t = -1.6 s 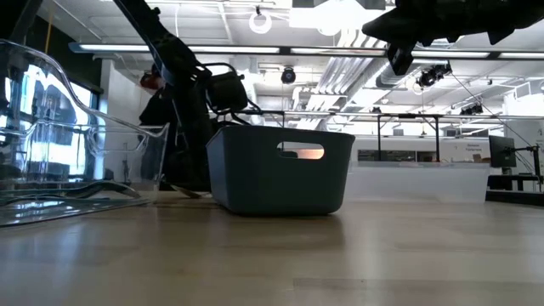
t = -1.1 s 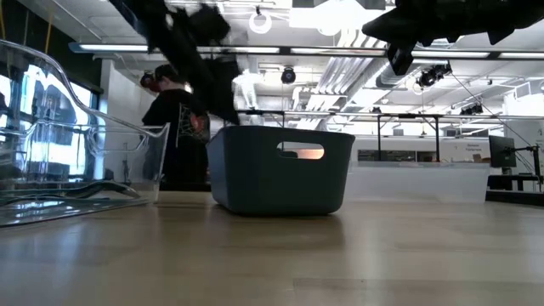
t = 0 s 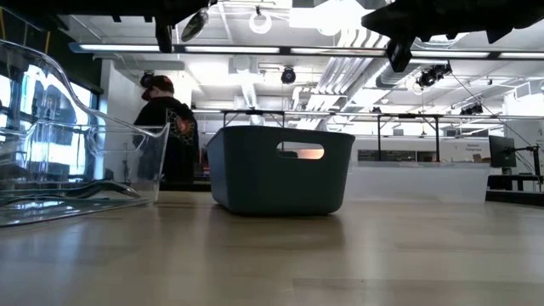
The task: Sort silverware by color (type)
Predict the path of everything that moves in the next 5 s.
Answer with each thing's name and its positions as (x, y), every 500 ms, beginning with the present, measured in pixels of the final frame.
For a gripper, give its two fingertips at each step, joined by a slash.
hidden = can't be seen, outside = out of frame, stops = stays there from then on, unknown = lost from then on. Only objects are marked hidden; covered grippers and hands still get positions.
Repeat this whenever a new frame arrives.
small metal spoon with brown handle: (202, 15) (218, 23) (234, 30) (244, 31) (249, 31) (248, 30) (247, 30) (269, 18) (345, 51) (367, 65) (374, 71)
robot's left gripper: outside (219, 3)/(219, 1) (250, 11)/(250, 9) (257, 19)/(257, 18) (260, 19)/(260, 17) (260, 20)/(260, 15) (260, 21)/(261, 12) (256, 25)/(257, 4) (193, 26)/(189, 2) (178, 24)/(175, 4) (180, 21)/(180, 21)
robot's right gripper: (361, 23)/(361, 23) (339, 7)/(339, 7) outside outside/(269, 10) outside/(257, 1) outside outside outside (330, 33)/(331, 36) (373, 29)/(373, 32) (370, 35)/(370, 38)

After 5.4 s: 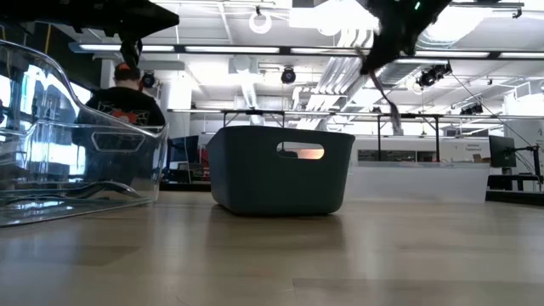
small metal spoon with brown handle: (382, 90) (394, 166) (406, 189) (411, 193) (415, 196) stops
robot's right gripper: (362, 73)/(364, 74) (390, 155)/(391, 155) (391, 189)/(392, 189) (385, 192)/(386, 191) (383, 193)/(388, 191) (400, 165)/(404, 164) (377, 86)/(382, 100) (366, 5)/(362, 24) stops

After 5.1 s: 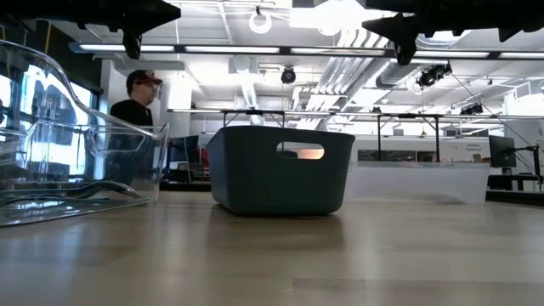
robot's right gripper: (366, 7)/(361, 24) (364, 13)/(363, 18) (364, 13)/(363, 18) (364, 25)/(362, 35) (364, 18)/(362, 33) (473, 90)/(484, 104) outside outside outside outside outside

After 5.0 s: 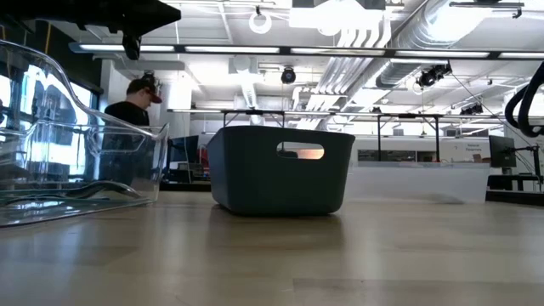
large metal spoon with light wooden handle: hidden hidden (499, 195) (447, 132) (374, 45) (332, 6) (328, 6) (354, 63) (405, 150) (414, 184) (411, 184)
robot's left gripper: (182, 16)/(182, 16) (182, 16)/(182, 16) (182, 16)/(182, 16) (182, 16)/(182, 16) (193, 6)/(193, 6) outside outside outside stops
robot's right gripper: outside outside (457, 194)/(458, 195) (421, 130)/(421, 130) (359, 28)/(359, 28) outside outside (346, 59)/(346, 59) (393, 149)/(393, 149) (401, 181)/(401, 181) (397, 181)/(397, 181)

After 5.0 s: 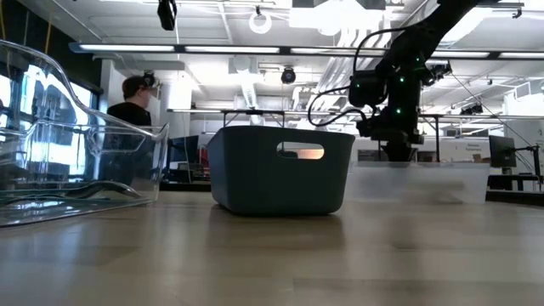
large metal spoon with light wooden handle: (411, 184) (408, 185) (408, 185) (406, 187) (403, 190) (404, 194) stops
robot's right gripper: (397, 181)/(397, 181) (393, 180)/(393, 180) (393, 180)/(393, 180) (390, 187)/(390, 187) (389, 187)/(389, 187) (386, 187)/(389, 187) (394, 183)/(398, 183) (384, 129)/(388, 131) (378, 110)/(382, 115) outside outside

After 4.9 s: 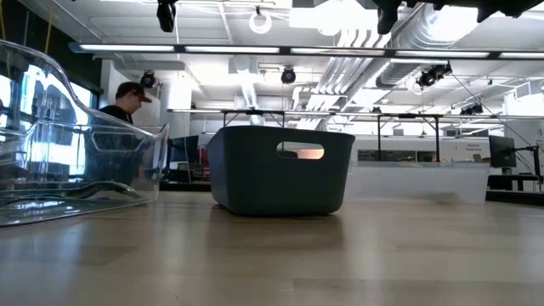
robot's right gripper: outside outside outside outside outside outside outside outside outside (339, 10)/(340, 23) (360, 24)/(364, 40)

